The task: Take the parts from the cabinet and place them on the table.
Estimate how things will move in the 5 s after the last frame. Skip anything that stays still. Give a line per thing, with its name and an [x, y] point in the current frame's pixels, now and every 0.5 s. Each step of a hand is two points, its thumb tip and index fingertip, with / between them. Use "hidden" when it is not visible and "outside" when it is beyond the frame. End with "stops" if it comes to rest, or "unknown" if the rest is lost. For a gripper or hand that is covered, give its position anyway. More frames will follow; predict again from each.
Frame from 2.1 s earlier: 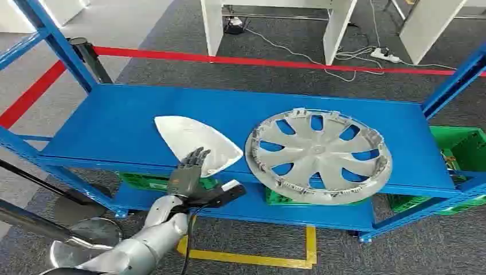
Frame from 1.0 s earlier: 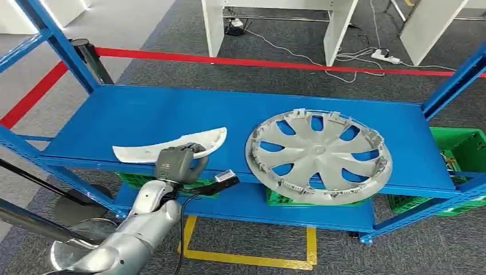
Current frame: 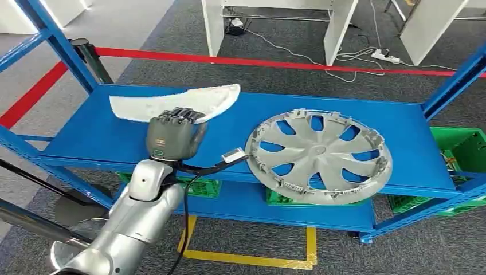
white curved plastic panel: [176, 106] [172, 112] [172, 112] [171, 113] [161, 120] [151, 128] [145, 131] [140, 133] [129, 137] [103, 146] [81, 152]
left robot hand: [205, 121]/[204, 115] [204, 121]/[202, 115] [204, 121]/[202, 115] [202, 122]/[200, 115] [193, 129]/[192, 123] [184, 136]/[183, 130] [177, 140]/[177, 134] [173, 141]/[172, 136] [162, 145]/[161, 139] [137, 153]/[136, 146] [117, 158]/[116, 152]

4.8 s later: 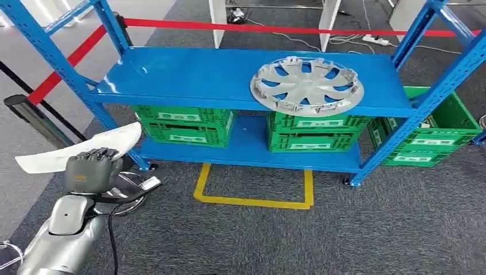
white curved plastic panel: [84, 152] [77, 152] [74, 150] [66, 147] [66, 148] [70, 148] [73, 147] [74, 143] [72, 141] [68, 145] [64, 147]
left robot hand: [119, 158]/[118, 152] [113, 159]/[112, 152] [110, 156]/[109, 149] [103, 151]/[100, 144] [102, 151]/[99, 145] [103, 151]/[100, 144] [105, 150]/[102, 143] [106, 147]/[102, 140] [105, 146]/[101, 139] [101, 150]/[97, 143] [96, 151]/[92, 144]

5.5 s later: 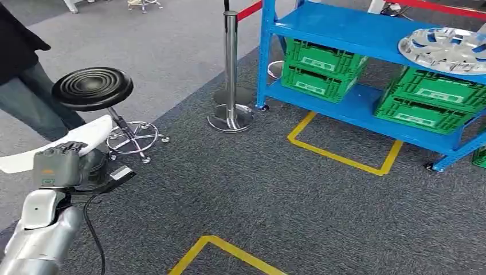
white curved plastic panel: [61, 149] [42, 146] [25, 142] [14, 139] [9, 139] [10, 142] [12, 142] [13, 144] [24, 147] [38, 150] [52, 153]
left robot hand: [91, 153]/[87, 144] [74, 148]/[66, 140] [56, 143]/[46, 136] [38, 141]/[25, 134] [30, 141]/[16, 134] [32, 144]/[18, 137] [34, 144]/[22, 137] [35, 147]/[23, 141] [48, 151]/[39, 144] [65, 154]/[59, 147] [81, 158]/[79, 150]

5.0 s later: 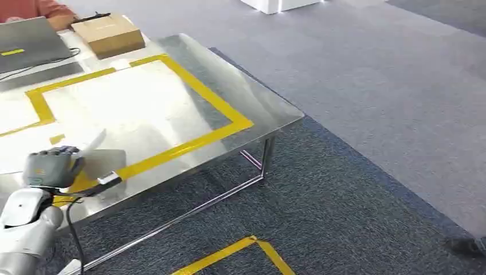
white curved plastic panel: [52, 153] [109, 155] [139, 150] [139, 148] [140, 147] [141, 147] [143, 147] [147, 144] [177, 144] [222, 144] [226, 144]
left robot hand: [81, 158]/[79, 150] [140, 170]/[141, 164] [159, 169]/[163, 163] [161, 164]/[164, 158] [162, 160]/[165, 153] [163, 159]/[167, 152] [164, 159]/[168, 152] [171, 156]/[175, 150] [197, 156]/[203, 150] [241, 160]/[248, 154] [245, 161]/[253, 155]

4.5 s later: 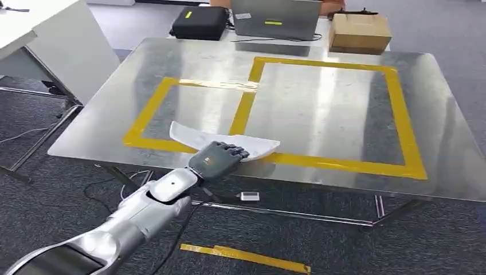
white curved plastic panel: [222, 144] [226, 144] [225, 145] [223, 146] [223, 145] [231, 147] [245, 148] [310, 159] [346, 175] [394, 203] [438, 234]
left robot hand: [241, 160]/[248, 154] [245, 161]/[253, 155] [223, 157]/[222, 142] [202, 153]/[192, 128] [170, 142]/[153, 114] [128, 134]/[104, 105] [109, 142]/[84, 114] [90, 154]/[62, 131] [90, 197]/[62, 179] [114, 237]/[82, 234] outside

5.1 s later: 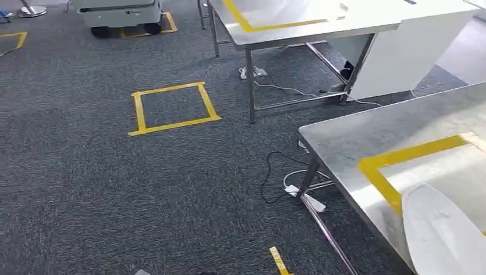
white curved plastic panel: [445, 240] [477, 259] hidden hidden hidden hidden hidden hidden hidden hidden hidden

